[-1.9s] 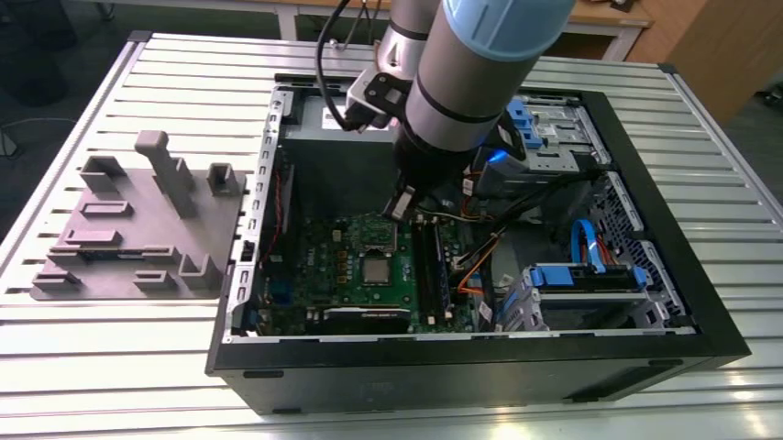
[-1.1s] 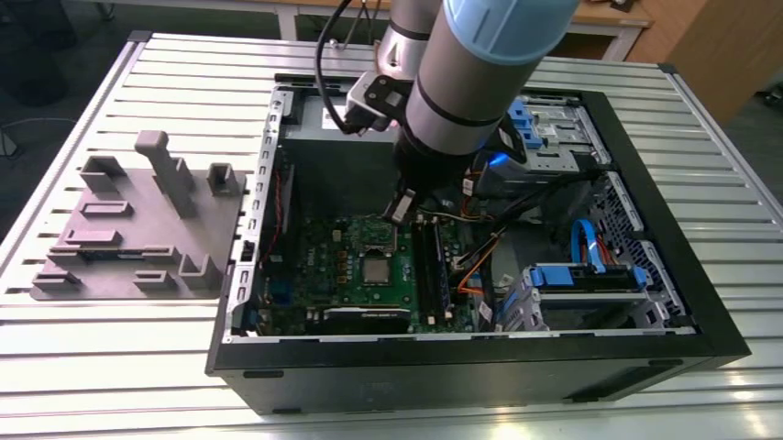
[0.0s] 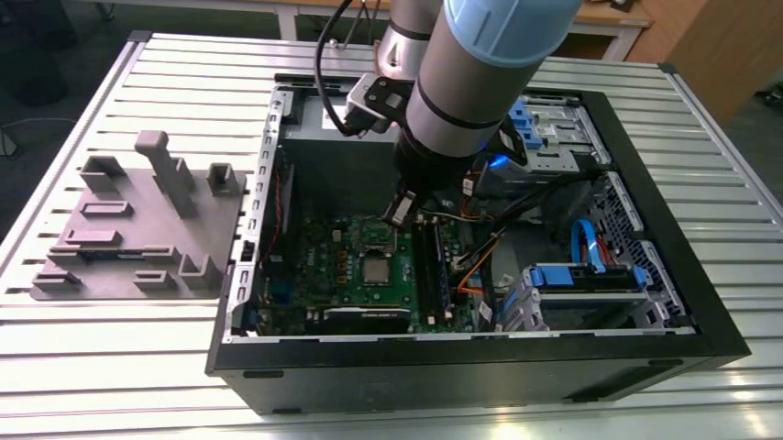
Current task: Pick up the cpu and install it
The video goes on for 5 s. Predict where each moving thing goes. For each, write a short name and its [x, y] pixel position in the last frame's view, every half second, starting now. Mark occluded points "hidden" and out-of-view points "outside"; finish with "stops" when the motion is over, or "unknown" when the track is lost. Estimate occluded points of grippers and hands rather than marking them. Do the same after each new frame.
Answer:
metal CPU socket retention frame: [377, 236] [377, 238] [377, 240] [377, 241] [377, 242] [377, 244] [377, 245] [377, 246] [377, 247] [377, 249] [376, 258]

